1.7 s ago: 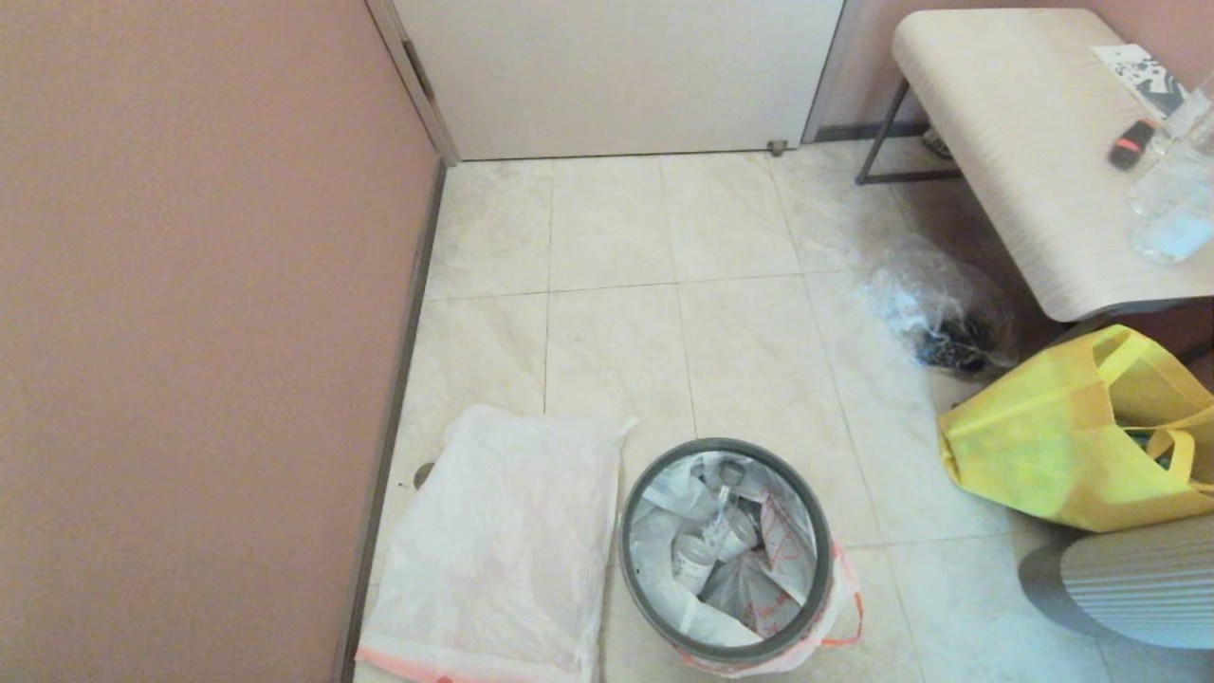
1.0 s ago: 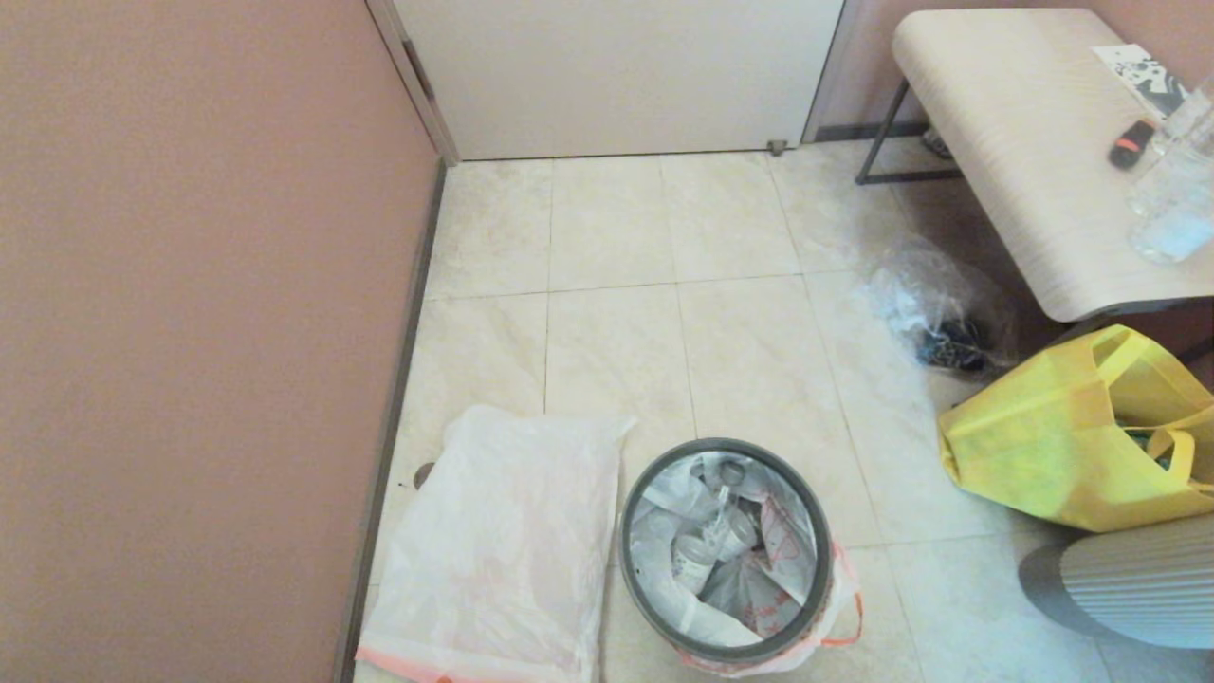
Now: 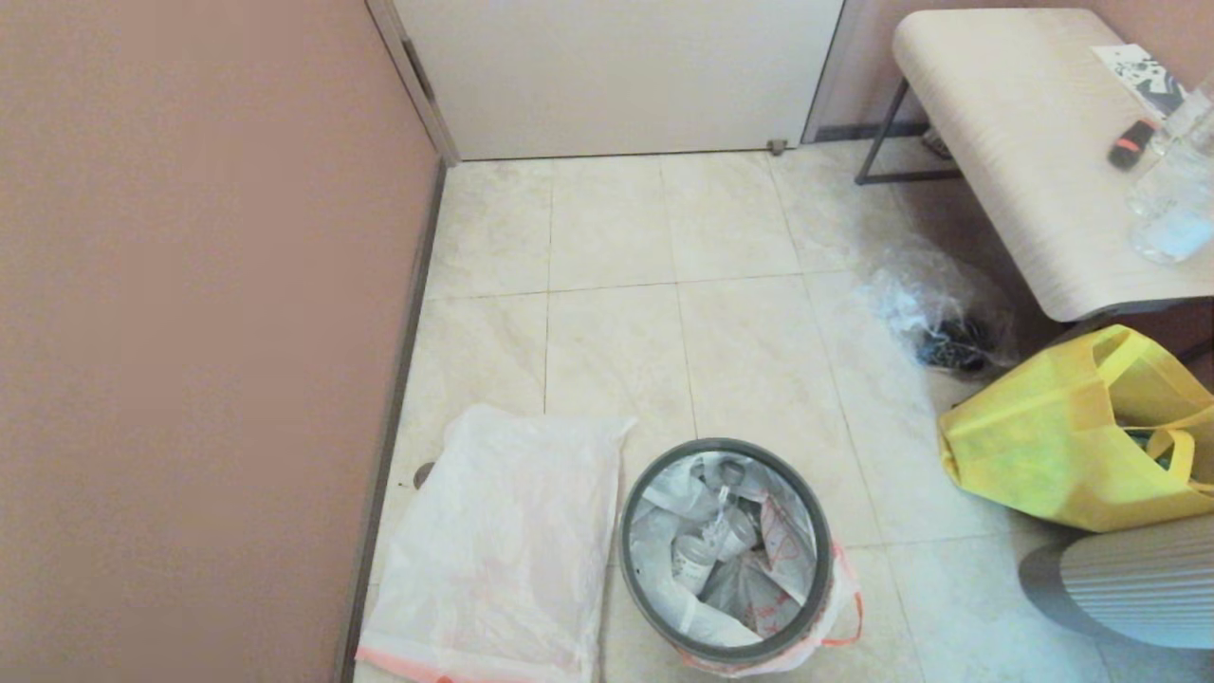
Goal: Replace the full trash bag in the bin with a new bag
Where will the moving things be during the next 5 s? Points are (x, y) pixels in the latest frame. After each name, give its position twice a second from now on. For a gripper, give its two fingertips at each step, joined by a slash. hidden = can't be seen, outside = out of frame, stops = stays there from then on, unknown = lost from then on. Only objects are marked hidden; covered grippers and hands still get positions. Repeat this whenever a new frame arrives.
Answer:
gray bin rim ring: (726, 550) (726, 550) (726, 550) (726, 550) (726, 550) (726, 550) (726, 550) (726, 550) (725, 546) (717, 545) (799, 552)
robot's right gripper: outside (1199, 409)/(1202, 408) (952, 448)/(954, 448) (854, 527)/(856, 527) (836, 539)/(838, 539) (827, 526)/(847, 524) (798, 525)/(855, 518) (801, 514)/(841, 510) (821, 512)/(824, 511) (821, 504)/(823, 503) (828, 495)/(831, 494)

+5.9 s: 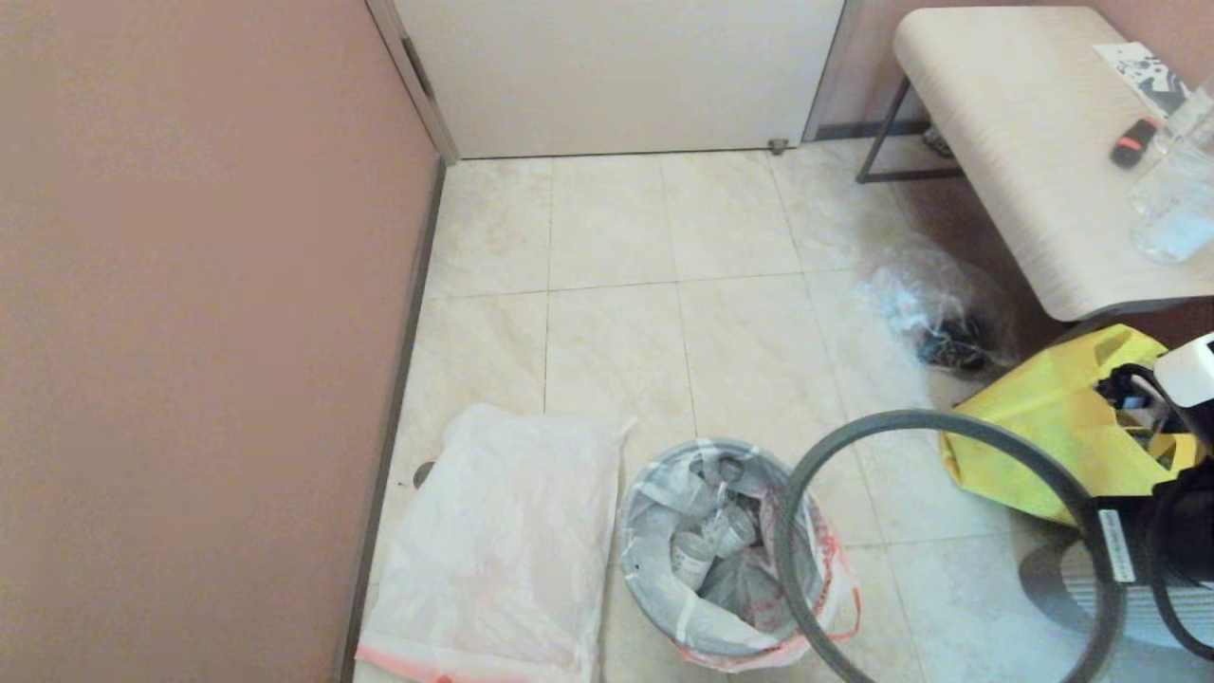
gray bin rim ring: (950, 567) (959, 582) (968, 598) (921, 604) (905, 607) stops
robot's right gripper: (1101, 534)/(1106, 534) (1202, 571)/(1207, 571) (1087, 576)/(1090, 576) (1001, 588)/(1006, 588) (980, 601)/(1036, 598) (1004, 663)/(1006, 663) (890, 635)/(925, 645) (842, 610)/(915, 629) (844, 594)/(928, 619) (847, 607)/(937, 633) (841, 597)/(925, 619)

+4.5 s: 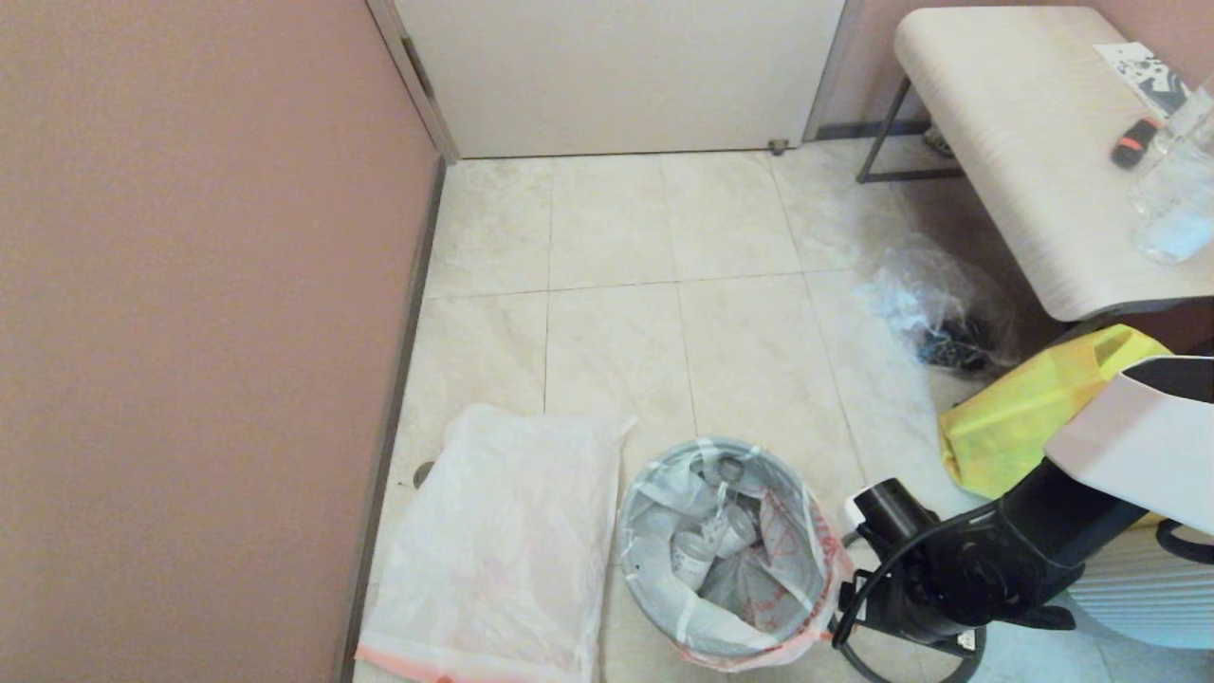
full white trash bag with red print: (732, 556) (732, 556) (731, 557) (731, 557) (729, 556) (722, 550) (711, 544) (703, 540) (694, 537) (694, 521) (696, 500)
robot's right gripper: (847, 606)/(937, 632) (839, 597)/(927, 620) (872, 604)/(897, 609) (869, 594)/(871, 594) (839, 572)/(841, 572) (797, 530)/(798, 530) (746, 476)/(747, 476) (701, 451)/(702, 451) (673, 438)/(675, 439) (658, 422)/(659, 422) (654, 402)/(655, 403)

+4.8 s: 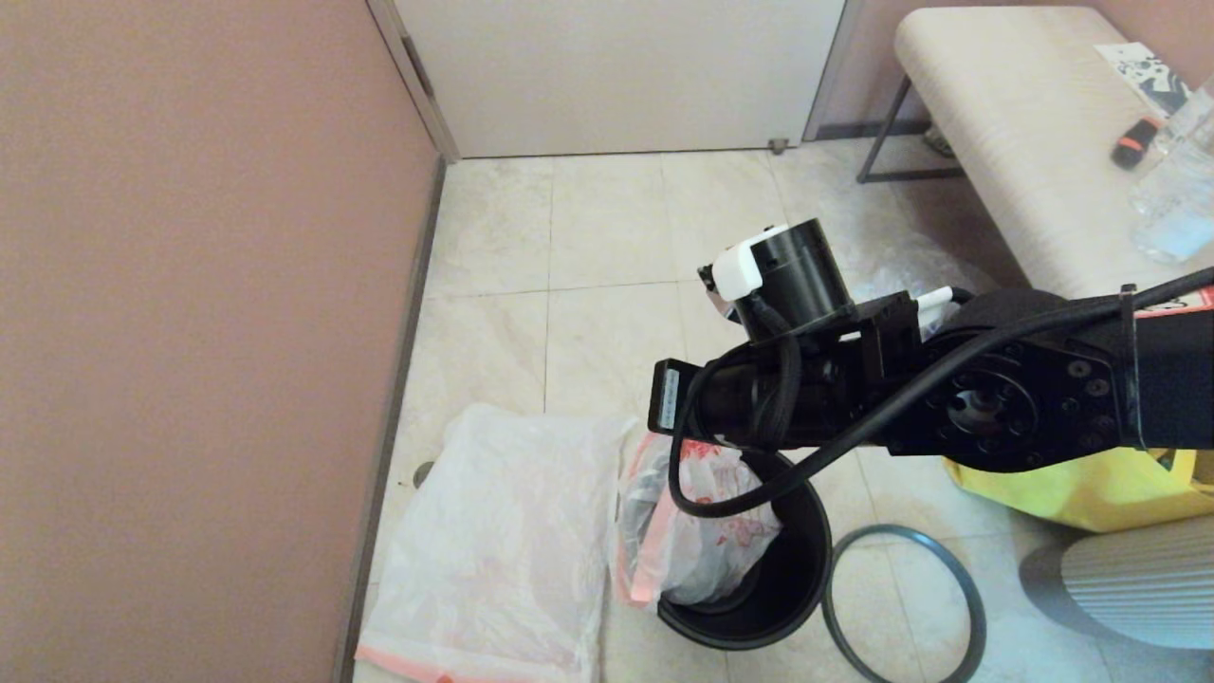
full white trash bag with red print: (694, 512) (698, 483) (702, 453) (764, 314) (865, 234) (935, 267) (895, 303) (855, 340) (830, 359) (827, 351) (825, 349)
robot's right gripper: (653, 409)/(655, 410) (658, 372)/(660, 372) (688, 263)/(690, 264) outside outside outside (942, 217)/(943, 218) (912, 348)/(914, 348) (889, 367)/(940, 381) (922, 413)/(1022, 437) (1049, 457)/(1053, 457)

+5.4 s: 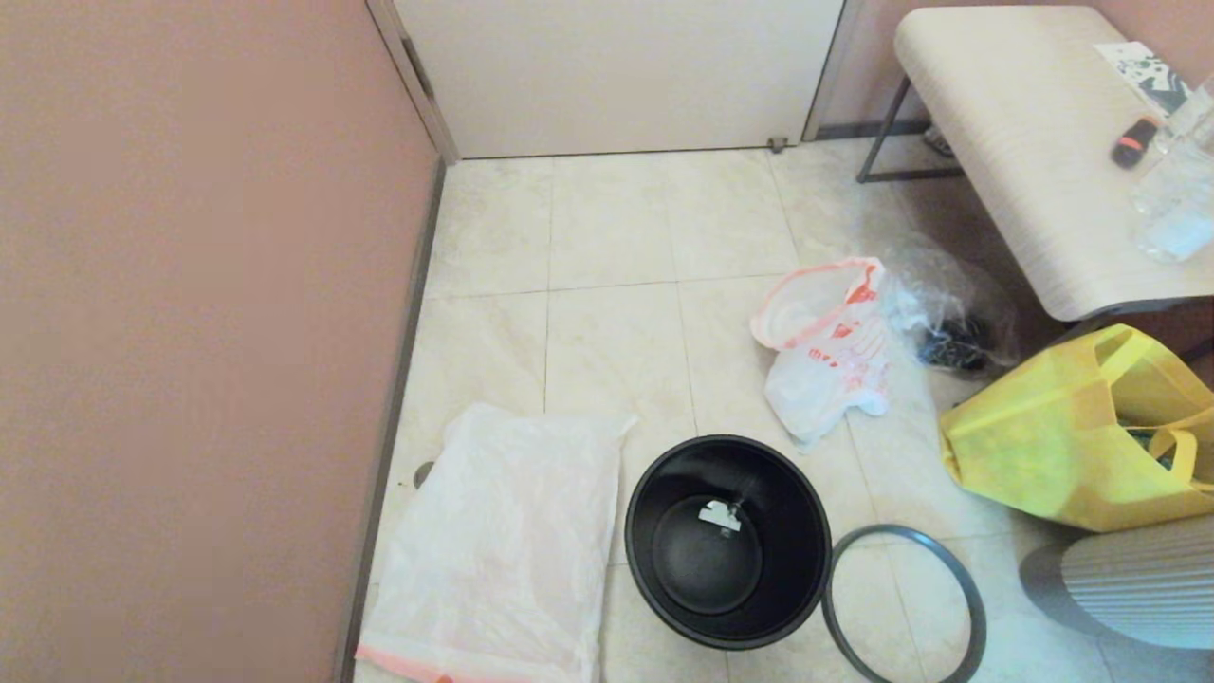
robot's left gripper: outside outside outside outside outside outside outside outside outside outside (90, 654)/(93, 655)

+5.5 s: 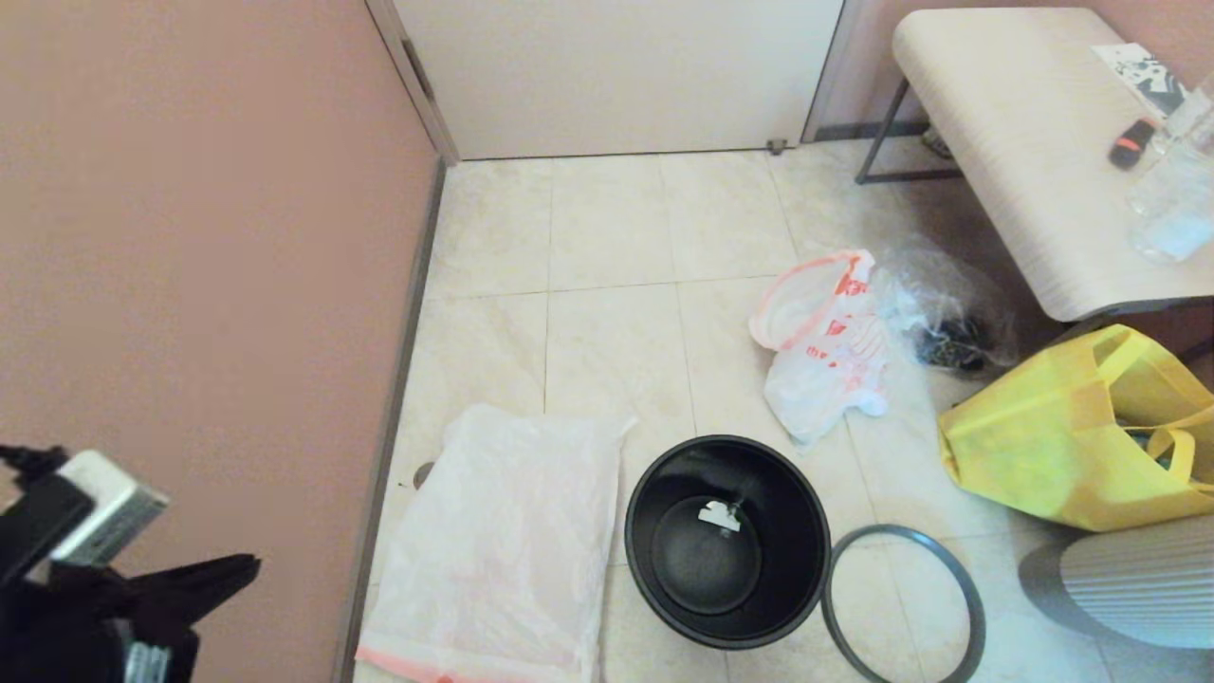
black trash bin: (728, 543) (728, 543) (728, 543) (728, 543) (731, 544) (741, 548) (748, 551) (754, 554) stops
empty white drawstring bag: (501, 550) (501, 550) (501, 550) (501, 550) (501, 550) (501, 550) (501, 550) (501, 550) (509, 554) (525, 560) (535, 563)
robot's left gripper: (255, 563)/(256, 564) (393, 592)/(394, 593) (482, 594)/(482, 595) (544, 582)/(565, 600) (558, 547)/(599, 578) (560, 533)/(605, 567) (576, 531)/(622, 567) (556, 534)/(591, 558) (566, 552)/(567, 552) (545, 581)/(546, 582) (521, 578)/(522, 578)

